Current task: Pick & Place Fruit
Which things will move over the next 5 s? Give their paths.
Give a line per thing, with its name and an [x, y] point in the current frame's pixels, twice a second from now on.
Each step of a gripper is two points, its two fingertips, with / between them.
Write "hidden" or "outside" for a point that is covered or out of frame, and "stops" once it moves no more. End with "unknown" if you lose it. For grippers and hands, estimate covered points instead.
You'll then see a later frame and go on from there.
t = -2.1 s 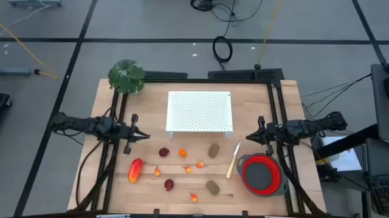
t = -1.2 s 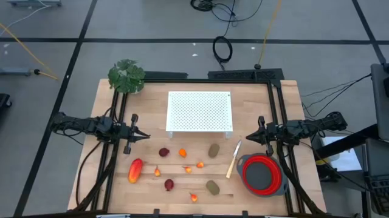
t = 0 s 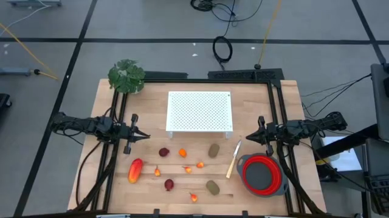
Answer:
robot's right gripper: [246, 138]/[246, 138] [246, 138]/[246, 138] [246, 137]/[246, 137] [253, 131]/[253, 131] [254, 130]/[254, 130] [247, 144]/[247, 144] [254, 151]/[254, 151] [265, 152]/[265, 152] [268, 152]/[268, 152] [268, 154]/[269, 149] [268, 158]/[271, 146]

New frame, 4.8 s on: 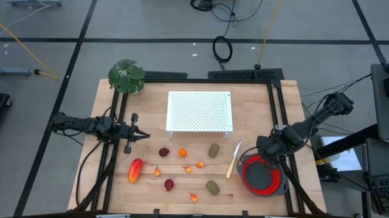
red and gray colander: [262, 175] [262, 175] [262, 175] [262, 174] [262, 174] [261, 178] [250, 179] [236, 168] [226, 145] [208, 114] [201, 84]
robot's left gripper: [150, 136]/[150, 137] [150, 136]/[150, 137] [150, 136]/[150, 137] [150, 136]/[150, 137] [150, 136]/[150, 137] [150, 135]/[150, 136] [146, 131]/[146, 131] [144, 129]/[144, 130] [146, 120]/[146, 121] [151, 114]/[151, 115] [165, 108]/[165, 109]
robot's right gripper: [268, 158]/[271, 147] [269, 157]/[272, 146] [270, 160]/[273, 149] [270, 164]/[274, 154] [271, 161]/[272, 158] [268, 164]/[268, 164] [251, 168]/[251, 168] [239, 157]/[239, 157] [232, 127]/[232, 127] [218, 99]/[218, 99] [218, 77]/[218, 77]

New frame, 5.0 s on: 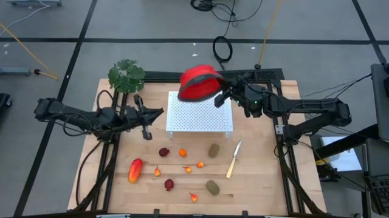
red and gray colander: [201, 84] [206, 73] [205, 74] [205, 74] [204, 74] [203, 74] [196, 79] [192, 80] [191, 80] [191, 82] [191, 85]
robot's left gripper: [165, 108]/[165, 109] [174, 99]/[175, 100] [179, 95]/[179, 96] [173, 87]/[174, 88] [174, 84]/[179, 89] [173, 80]/[180, 88] [172, 79]/[180, 87] [173, 80]/[177, 84] [173, 81]/[174, 81] stops
robot's right gripper: [218, 77]/[218, 77] [226, 71]/[226, 71] [223, 72]/[223, 72] [223, 73]/[223, 73] [223, 73]/[223, 73] [222, 72]/[222, 72] [211, 79]/[211, 79] [211, 79]/[211, 79] [205, 82]/[208, 81] [201, 85]/[209, 80] [206, 84]/[215, 78]

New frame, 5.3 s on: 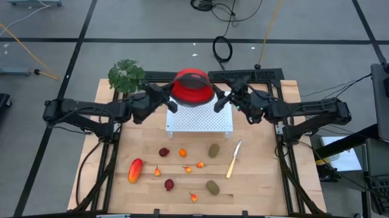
red and gray colander: [192, 87] [191, 95] [190, 98] [191, 103] [190, 108] [186, 107] [184, 107] [185, 106] [185, 107] stops
robot's left gripper: [174, 83]/[175, 83] [176, 87]/[176, 87] [175, 90]/[175, 90] [176, 101]/[176, 101] [176, 102]/[176, 102] [171, 101]/[171, 101] [170, 99]/[170, 99] [171, 99]/[171, 99] [171, 100]/[171, 100] [172, 101]/[173, 101] [173, 103]/[175, 104]
robot's right gripper: [213, 83]/[220, 77] [223, 92]/[224, 92] [231, 106]/[231, 106] [244, 109]/[244, 109] [247, 117]/[247, 117] stops

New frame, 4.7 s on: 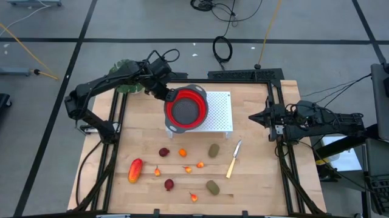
robot's left gripper: [172, 101]/[173, 102] [173, 102]/[174, 102] [168, 101]/[172, 103] [166, 98]/[171, 100] [158, 95]/[163, 97] [152, 111]/[157, 114] [147, 130]/[151, 134] [141, 142]/[142, 143] [131, 159]/[132, 159] [127, 161]/[130, 162] [125, 166]/[135, 168]

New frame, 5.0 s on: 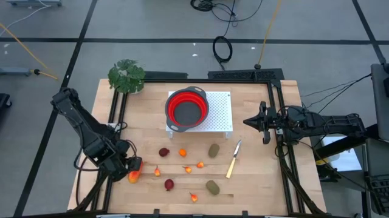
red-orange mango: [135, 171] [135, 171] [135, 171] [136, 171] [137, 171] [138, 172] [139, 174] [139, 173] [141, 168] [154, 152] [162, 144]
robot's left gripper: [125, 166]/[135, 168] [123, 164]/[136, 168] [125, 161]/[139, 166] [126, 160]/[140, 167] [126, 163]/[140, 170] [129, 166]/[143, 173] [129, 172]/[142, 179] [132, 174]/[139, 177] [135, 170]/[143, 173] [156, 147]/[161, 150] [168, 144]/[168, 153]

